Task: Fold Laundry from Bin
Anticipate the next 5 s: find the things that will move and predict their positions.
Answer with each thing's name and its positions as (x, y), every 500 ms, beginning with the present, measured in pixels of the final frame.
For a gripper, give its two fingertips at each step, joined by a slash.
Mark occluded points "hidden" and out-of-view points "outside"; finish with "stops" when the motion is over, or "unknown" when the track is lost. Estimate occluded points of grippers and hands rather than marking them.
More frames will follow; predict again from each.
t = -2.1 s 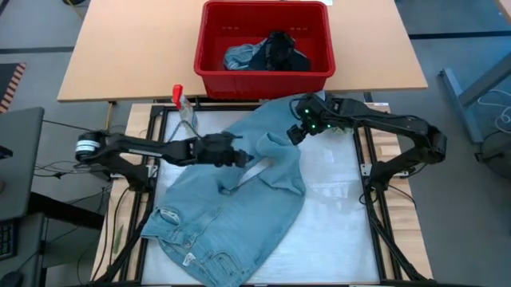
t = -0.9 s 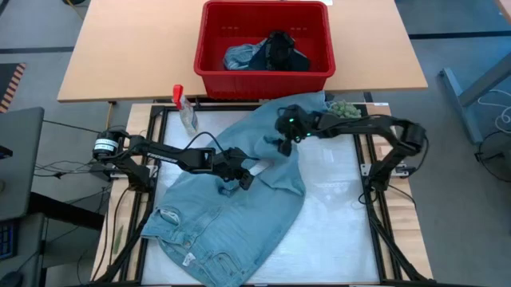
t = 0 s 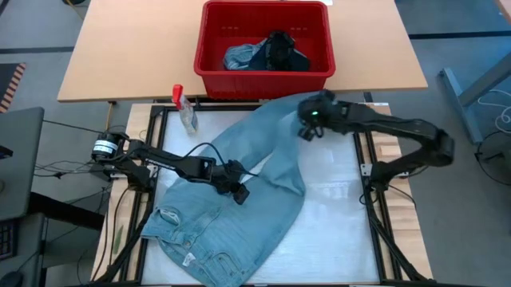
light blue jeans: (237, 197) (239, 196) (242, 196) (243, 195) (244, 195) (245, 195) (246, 193) (249, 187) (246, 189) stops
robot's left gripper: (243, 187)/(248, 193) (241, 197)/(244, 204) (225, 199)/(228, 207) (196, 236)/(202, 243) (194, 239)/(202, 243) (194, 241)/(201, 247) (193, 243)/(194, 244) (195, 221)/(196, 222) (179, 226)/(179, 227) (172, 224)/(173, 224) (180, 225)/(180, 226)
robot's right gripper: (303, 111)/(303, 111) (331, 109)/(332, 108) (348, 115)/(348, 114) (341, 120)/(344, 117) (336, 127)/(343, 117) (335, 128)/(343, 118) (335, 128)/(343, 118) (327, 118)/(331, 107) (263, 169)/(258, 156) (223, 195)/(217, 186) (207, 211)/(201, 203)

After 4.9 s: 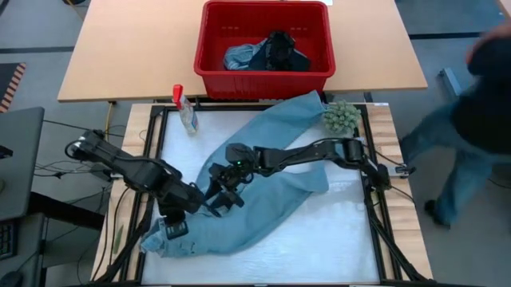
light blue jeans: (245, 190) (245, 190) (246, 190) (248, 187) (270, 165) (276, 164) stops
robot's left gripper: (178, 223)/(178, 224) (183, 223)/(183, 224) (189, 222)/(189, 223) (182, 217)/(184, 227) (185, 184)/(189, 195) (190, 171)/(196, 179) (212, 169)/(215, 172) (216, 159)/(221, 164) (225, 162)/(229, 168) (232, 164)/(233, 171) (234, 167)/(235, 174)
robot's right gripper: (208, 209)/(203, 200) (206, 220)/(199, 208) (208, 228)/(202, 217) (210, 209)/(210, 208) (234, 167)/(234, 166) (255, 168)/(254, 167) (263, 169)/(262, 168) (262, 174)/(262, 173) (262, 173)/(262, 171) (262, 176)/(262, 174) (258, 180)/(257, 179)

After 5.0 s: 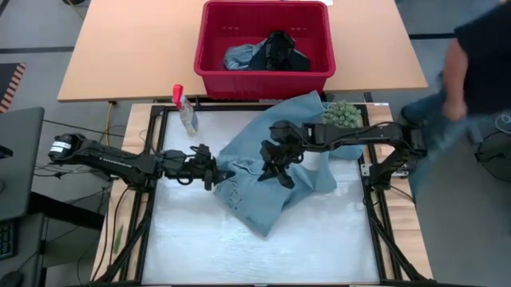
light blue jeans: (278, 165) (279, 165) (267, 163) (270, 162) (270, 162) (275, 163) (285, 167) (290, 170) (290, 171) (290, 170) (287, 165)
robot's left gripper: (234, 167)/(235, 174) (242, 181)/(242, 182) (225, 168)/(225, 168) (234, 168)/(234, 168) (233, 166)/(234, 168) (218, 154)/(219, 165) (222, 167)/(220, 179) (246, 165)/(246, 176) (257, 165)/(255, 177) (253, 166)/(250, 175) (243, 172)/(243, 172)
robot's right gripper: (258, 180)/(257, 179) (258, 182)/(257, 180) (264, 173)/(259, 160) (239, 173)/(237, 157) (232, 178)/(231, 166) (250, 172)/(249, 170) (290, 173)/(288, 171) (295, 186)/(293, 185) (298, 189)/(296, 188) (299, 190)/(297, 189) (282, 154)/(281, 152)

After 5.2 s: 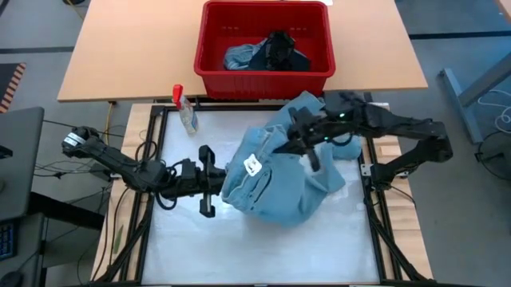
robot's left gripper: (240, 174)/(240, 174) (238, 165)/(238, 165) (244, 162)/(244, 162) (247, 170)/(248, 171) (246, 173)/(246, 173) (247, 178)/(247, 179) (248, 178)/(248, 179) (248, 178)/(249, 178) (250, 180)/(250, 180) (248, 181)/(248, 181) (246, 178)/(246, 178)
robot's right gripper: (272, 150)/(272, 148) (273, 149)/(273, 147) (269, 159)/(268, 157) (270, 165)/(270, 164) (270, 166)/(271, 164) (281, 172)/(278, 166) (275, 150)/(272, 137) (260, 176)/(253, 164) (257, 183)/(254, 179) (262, 159)/(262, 159) (257, 165)/(256, 163)

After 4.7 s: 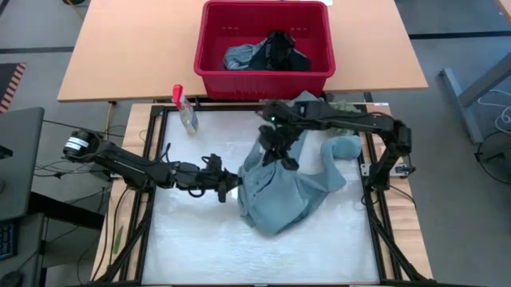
robot's left gripper: (247, 179)/(247, 180) (246, 178)/(246, 179) (246, 178)/(246, 179) (246, 182)/(247, 183) (252, 177)/(252, 177) (255, 184)/(255, 186) (241, 185)/(243, 191) (248, 176)/(253, 182) (253, 171)/(259, 183) (248, 164)/(257, 178) (255, 163)/(263, 177)
robot's right gripper: (263, 166)/(262, 165) (259, 165)/(257, 162) (263, 168)/(255, 152) (262, 169)/(252, 153) (262, 178)/(250, 164) (250, 182)/(246, 177) (267, 168)/(266, 166) (273, 159)/(273, 157) stops

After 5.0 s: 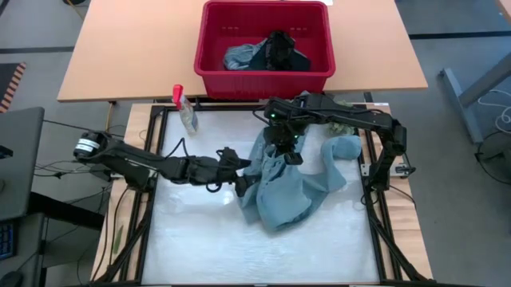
light blue jeans: (289, 167) (289, 167) (289, 166) (288, 166) (288, 165) (281, 162) (272, 145) (262, 125) (256, 103) (258, 84) (241, 87)
robot's left gripper: (255, 163)/(263, 177) (265, 168)/(266, 183) (262, 158)/(267, 171) (259, 155)/(266, 165) (262, 160)/(262, 160) (251, 151)/(251, 152) (241, 154)/(241, 155) (236, 145)/(236, 146) (193, 69)/(194, 70) outside outside
robot's right gripper: (273, 156)/(273, 154) (273, 155)/(272, 154) (271, 149)/(271, 147) (270, 150)/(270, 148) (272, 157)/(271, 145) (296, 144)/(295, 127) (278, 147)/(273, 136) (268, 140)/(261, 131) (270, 59)/(270, 57) (309, 0)/outside (317, 36)/(320, 25)

